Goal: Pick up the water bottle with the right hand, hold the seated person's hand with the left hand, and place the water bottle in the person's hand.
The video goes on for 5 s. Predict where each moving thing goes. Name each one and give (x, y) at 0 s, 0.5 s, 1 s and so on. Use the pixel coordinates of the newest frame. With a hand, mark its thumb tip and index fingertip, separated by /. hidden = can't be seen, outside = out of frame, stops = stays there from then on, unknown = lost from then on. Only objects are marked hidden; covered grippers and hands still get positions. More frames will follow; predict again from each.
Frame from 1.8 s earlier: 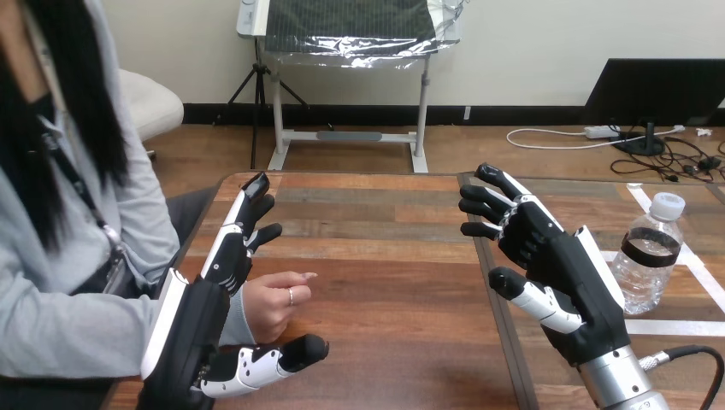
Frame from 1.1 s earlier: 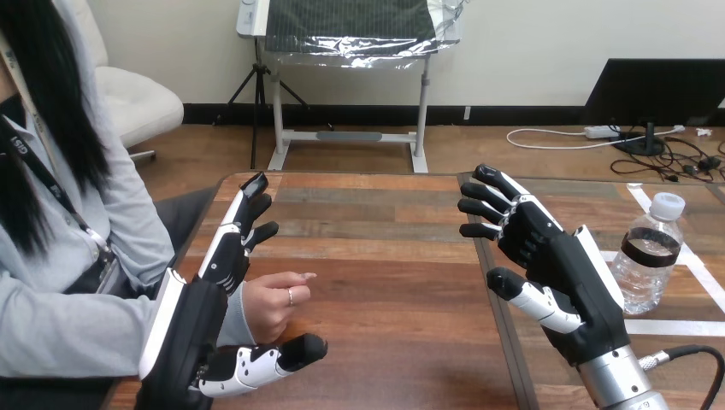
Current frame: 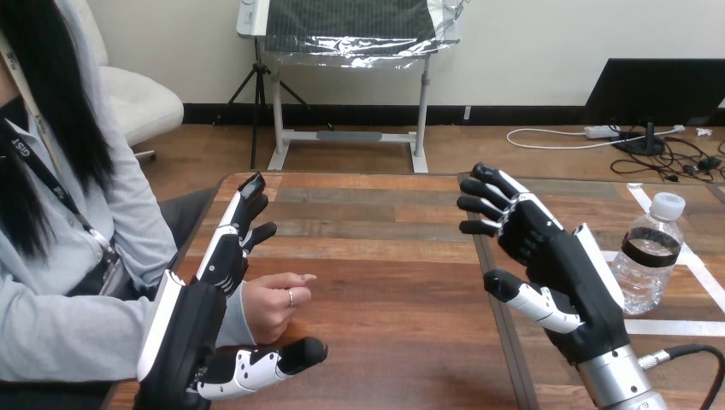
left robot hand: (323, 350)/(261, 177) (316, 345)/(254, 176) (314, 345)/(253, 175) (311, 344)/(251, 174) (309, 343)/(250, 173) (309, 343)/(247, 173) (308, 342)/(244, 172) stops
right robot hand: (487, 277)/(473, 169) (497, 261)/(506, 147) (533, 217)/(559, 104) (568, 173)/(612, 61) (600, 138)/(657, 28) (614, 134)/(672, 37) (629, 131)/(687, 46) (632, 129)/(691, 51) (637, 134)/(693, 66) (633, 141)/(692, 85) (630, 143)/(689, 96)

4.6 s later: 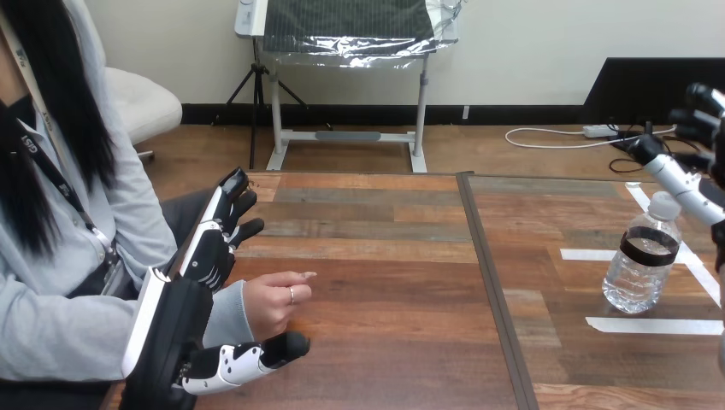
clear water bottle with black band: (646, 256) (646, 256) (647, 256) (648, 257) (649, 256) (649, 254) (648, 251) (641, 249) (634, 248) (629, 251) (636, 253)
left robot hand: (306, 342)/(241, 171) (305, 344)/(239, 171) (304, 347)/(238, 171) (303, 349)/(234, 172) (302, 351)/(232, 172) (298, 349)/(228, 171) (292, 348)/(222, 170) (292, 348)/(223, 170) (294, 349)/(225, 171) (298, 348)/(228, 168) (298, 344)/(228, 164)
right robot hand: (631, 143)/(691, 89) (630, 143)/(689, 98) (629, 144)/(686, 106) (631, 143)/(688, 109) (633, 142)/(690, 111) (632, 143)/(692, 112) (626, 144)/(693, 112) (615, 146)/(676, 112) (594, 151)/(653, 111) (570, 163)/(628, 113) (567, 165)/(623, 110)

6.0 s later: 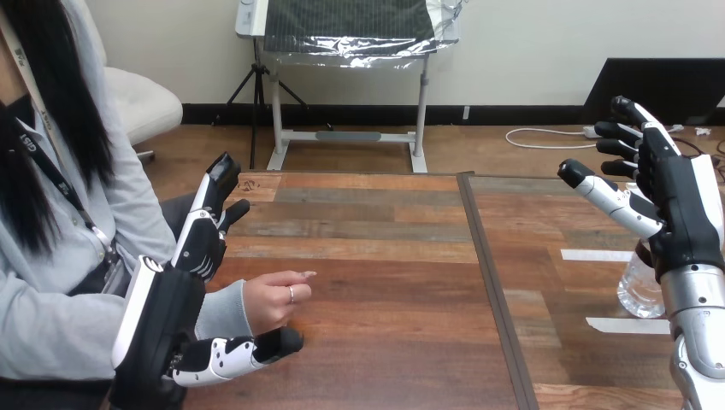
right robot hand: (562, 168)/(614, 103) (562, 168)/(615, 104) (563, 168)/(619, 101) (566, 165)/(626, 94) (570, 163)/(632, 87) (614, 153)/(694, 87) (657, 147)/(717, 92) (685, 148)/(723, 103) (683, 165)/(723, 124) (677, 185)/(723, 148) (665, 207)/(723, 174)

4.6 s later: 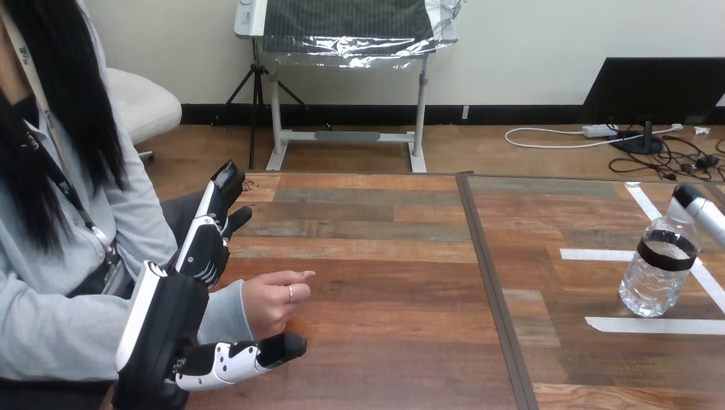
clear water bottle with black band: (662, 258) (662, 258) (662, 258) (662, 258) (662, 258) (658, 258) (650, 259) (638, 264) (629, 267) (628, 264) (622, 257)
right robot hand: (676, 189)/(723, 153) (663, 212)/(723, 180) (649, 229)/(722, 200) (636, 243)/(716, 217) (616, 261)/(701, 233) (602, 275)/(674, 247) (607, 277)/(660, 241) (604, 275)/(641, 246) (601, 272)/(624, 249) (599, 269)/(613, 245) (594, 263)/(605, 239)

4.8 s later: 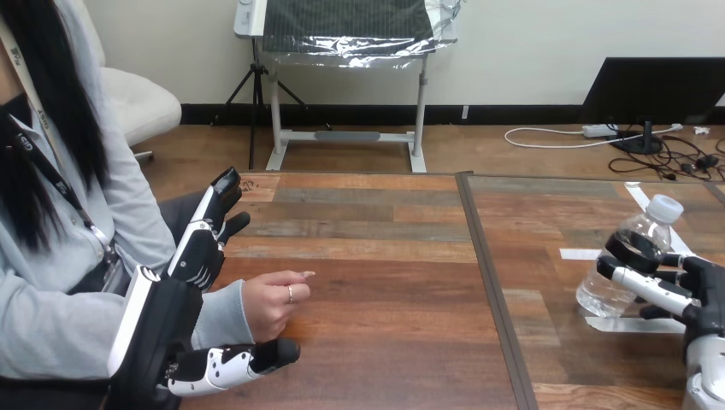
clear water bottle with black band: (628, 258) (613, 254) (596, 249) (574, 246) (556, 246) (543, 244) (536, 236) (533, 228) (532, 222) (531, 216) (531, 207)
left robot hand: (297, 350)/(234, 171) (299, 351)/(237, 173) (308, 350)/(245, 175) (321, 354)/(263, 182) (321, 363)/(276, 204) (304, 376)/(281, 234) (279, 387)/(274, 255) (253, 379)/(252, 254) (229, 365)/(230, 245) (225, 360)/(227, 243) (221, 361)/(225, 249)
right robot hand: (599, 264)/(611, 241) (586, 261)/(597, 236) (569, 256)/(579, 231) (550, 254)/(557, 228) (532, 256)/(539, 228) (520, 254)/(526, 227) (512, 247)/(517, 219) (510, 240)/(513, 212) (507, 234)/(511, 206) (507, 230)/(509, 202) (507, 223)/(509, 194)
person's hand with ring: (313, 274)/(307, 294) (313, 274)/(307, 295) (314, 274)/(307, 296) (314, 274)/(307, 296) (314, 274)/(308, 296) (315, 274)/(308, 296) (315, 274)/(308, 296) (316, 275)/(309, 296) (317, 275)/(310, 297) (318, 284)/(310, 304) (320, 290)/(312, 309)

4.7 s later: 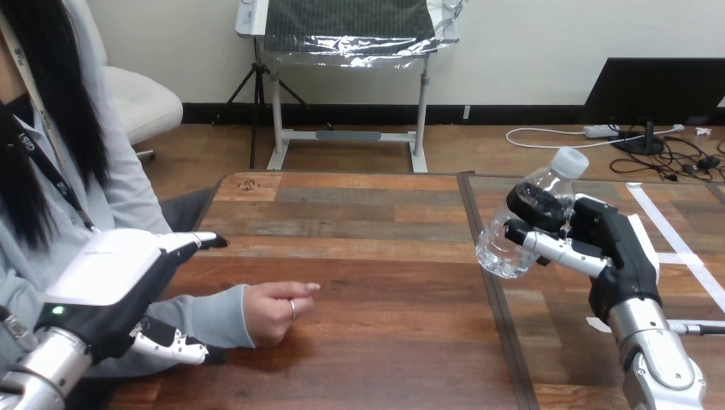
clear water bottle with black band: (530, 214) (531, 204) (532, 194) (535, 189) (541, 194) (547, 196) (547, 191) (543, 188) (535, 189) (522, 193) (506, 200)
left robot hand: (224, 358)/(227, 242) (220, 363)/(224, 253) (216, 367)/(221, 263) (213, 370)/(219, 273) (213, 370)/(216, 282) (213, 369)/(214, 290) (213, 370)/(213, 292) (212, 370)/(214, 295) stops
right robot hand: (506, 229)/(509, 200) (507, 220)/(509, 190) (507, 212)/(509, 180) (510, 208)/(512, 175) (516, 213)/(518, 179) (521, 216)/(523, 182) (521, 212)/(523, 175) (516, 211)/(519, 173) (509, 212)/(511, 174) (496, 217)/(498, 179) (481, 223)/(481, 185)
person's hand with ring: (318, 287)/(310, 307) (321, 291)/(312, 310) (323, 296)/(315, 313) (326, 300)/(317, 316) (330, 304)/(318, 320) (334, 307)/(321, 324) (338, 308)/(324, 324) (340, 309)/(327, 325) (338, 306)/(327, 324) (338, 306)/(329, 327) (340, 297)/(345, 333)

